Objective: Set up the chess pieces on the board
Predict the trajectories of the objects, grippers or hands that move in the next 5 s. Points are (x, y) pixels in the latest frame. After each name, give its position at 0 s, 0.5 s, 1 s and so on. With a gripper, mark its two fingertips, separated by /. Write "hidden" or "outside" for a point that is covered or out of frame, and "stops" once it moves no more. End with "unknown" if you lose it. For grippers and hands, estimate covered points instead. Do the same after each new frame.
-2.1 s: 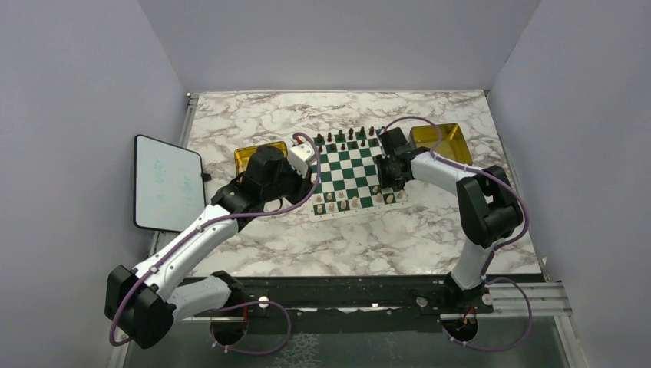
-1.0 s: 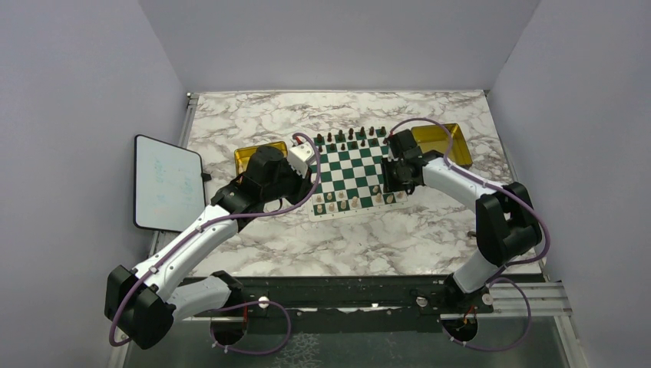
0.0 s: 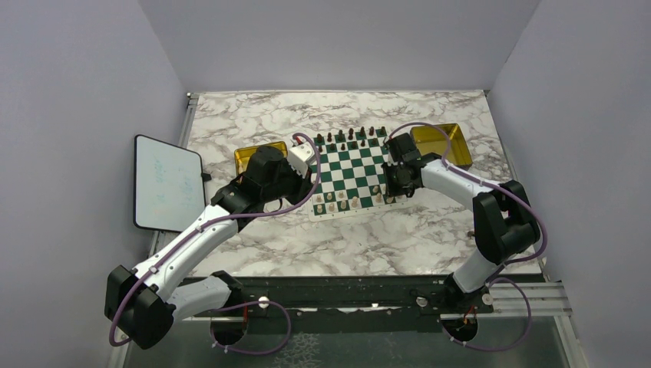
light wooden pawn: hidden hidden hidden hidden hidden hidden (344, 217) (345, 218) (337, 212) (330, 187) (333, 177)
robot's left gripper: (315, 187)/(316, 188) (315, 187)/(316, 188) (315, 187)/(316, 188) (315, 187)/(316, 188) (323, 196)/(324, 197) (338, 210)/(339, 211) (342, 215)/(343, 216) (342, 216)/(343, 216) (332, 198)/(337, 200) (320, 177)/(327, 179) (330, 173)/(333, 173)
robot's right gripper: (388, 195)/(392, 195) (388, 195)/(392, 194) (388, 194)/(392, 194) (385, 194)/(393, 193) (379, 175)/(389, 173) (348, 205)/(350, 189) (346, 216)/(342, 198) (341, 218)/(339, 211) (337, 214)/(336, 209) (329, 185)/(331, 180) (330, 179)/(332, 175)

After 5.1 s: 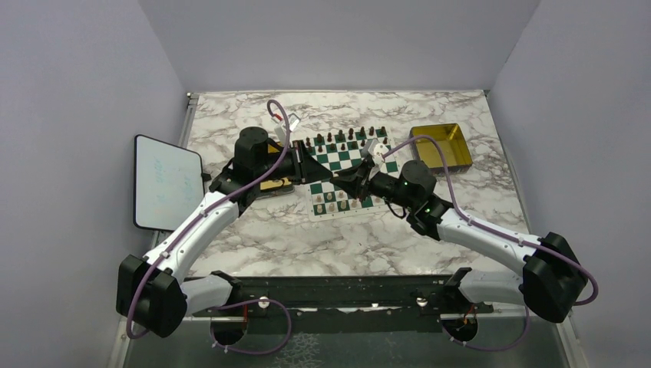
light wooden pawn: (334, 176) (333, 176) (332, 170) (349, 177) (353, 184) (353, 191) stops
robot's left gripper: (331, 173)/(333, 173) (331, 175)/(331, 175) (330, 165)/(330, 165) (350, 177)/(350, 177) (354, 183)/(354, 183) (351, 191)/(351, 191) (353, 192)/(353, 192) (353, 191)/(354, 191) (351, 190)/(356, 192) (353, 185)/(359, 188) (352, 182)/(358, 185)
robot's right gripper: (330, 179)/(332, 175) (331, 186)/(339, 175) (350, 199)/(374, 189) (374, 200)/(401, 190) (384, 203)/(411, 192) (387, 205)/(414, 194) stops

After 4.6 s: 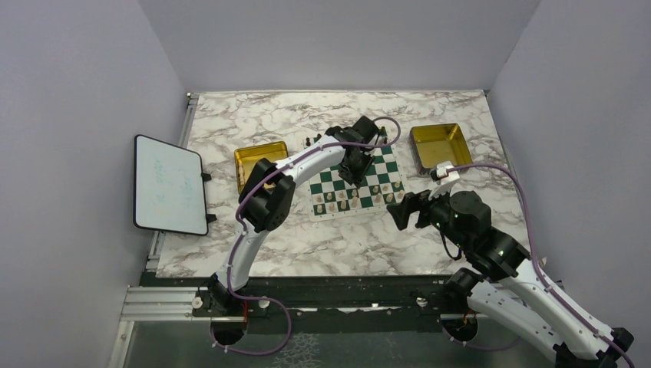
robot's left gripper: (353, 185)/(359, 188) (350, 179)/(357, 182) (297, 152)/(303, 153) (252, 168)/(257, 168) (243, 171)/(249, 171) (240, 170)/(248, 170) (241, 175)/(248, 175) (250, 175)/(256, 174) (252, 175)/(258, 175) stops
robot's right gripper: (388, 205)/(416, 194) (388, 207)/(415, 200) (380, 210)/(406, 202) stops

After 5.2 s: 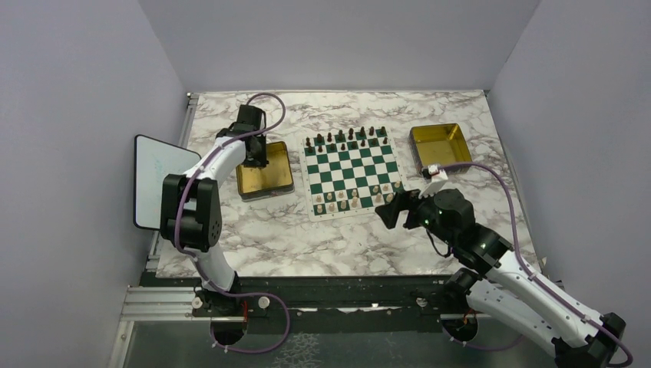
light wooden bishop: (261, 171) hidden (292, 166) (304, 168) (307, 180) (309, 189) (310, 197) (308, 201) (314, 211) (322, 230) (318, 230)
robot's left gripper: (258, 166)/(261, 166) (263, 163)/(266, 163) (291, 170)/(293, 170) (304, 174)/(305, 173) (306, 180)/(308, 179) (306, 193)/(307, 192) (308, 199)/(309, 199) (307, 203)/(308, 202) (302, 187)/(309, 185) (288, 180)/(298, 181) (288, 193)/(297, 193)
robot's right gripper: (377, 207)/(402, 202) (364, 208)/(387, 203) (346, 184)/(365, 177) (321, 156)/(336, 144) (322, 190)/(322, 161) (315, 193)/(310, 177) (309, 203)/(305, 195) (306, 203)/(304, 198) (313, 215)/(312, 212) (325, 235)/(325, 232) (318, 243)/(318, 240)

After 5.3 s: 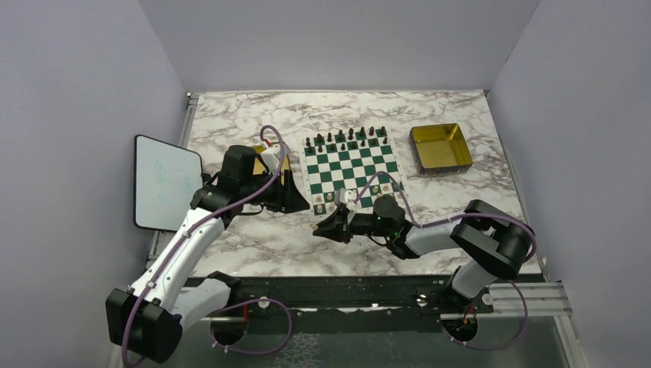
light wooden bishop: (313, 228) (314, 219) (317, 214) hidden hidden hidden hidden hidden hidden hidden hidden
robot's left gripper: (301, 203)/(309, 205) (311, 212)/(320, 215) (317, 212)/(319, 213) (320, 186)/(322, 187) (350, 177)/(353, 178) (371, 188)/(373, 190) (370, 188)/(372, 189) (369, 193)/(372, 195) stops
robot's right gripper: (313, 232)/(313, 229) (312, 223)/(312, 220) (312, 221)/(314, 215) (320, 217)/(336, 199) (369, 210)/(388, 193) (390, 209)/(410, 193) (395, 208)/(416, 193) (396, 208)/(418, 194) stops

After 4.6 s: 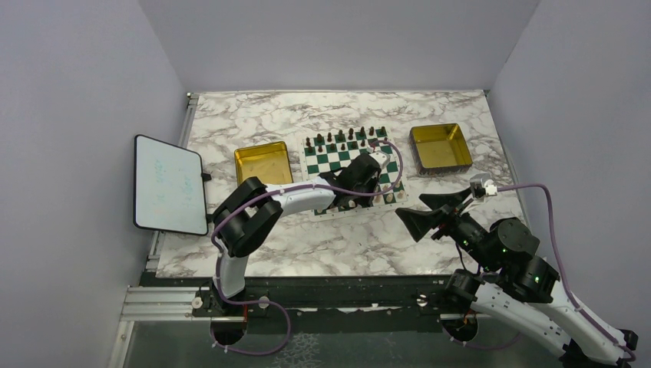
light wooden pawn: hidden hidden hidden hidden hidden (246, 189) (246, 189) (246, 189) (254, 183) (261, 176) hidden
robot's left gripper: (370, 197)/(372, 198) (366, 198)/(372, 202) (367, 193)/(376, 199) (364, 185)/(375, 191) (332, 163)/(344, 167) (258, 165)/(270, 164) (247, 179)/(257, 177) (247, 187)/(257, 186) (257, 176)/(259, 176) (257, 171)/(260, 171) (244, 183)/(255, 181)
robot's right gripper: (397, 207)/(419, 194) (399, 207)/(421, 194) (394, 207)/(417, 194) (394, 207)/(416, 195) (382, 214)/(406, 201) (367, 219)/(391, 205) (359, 212)/(386, 200) stops

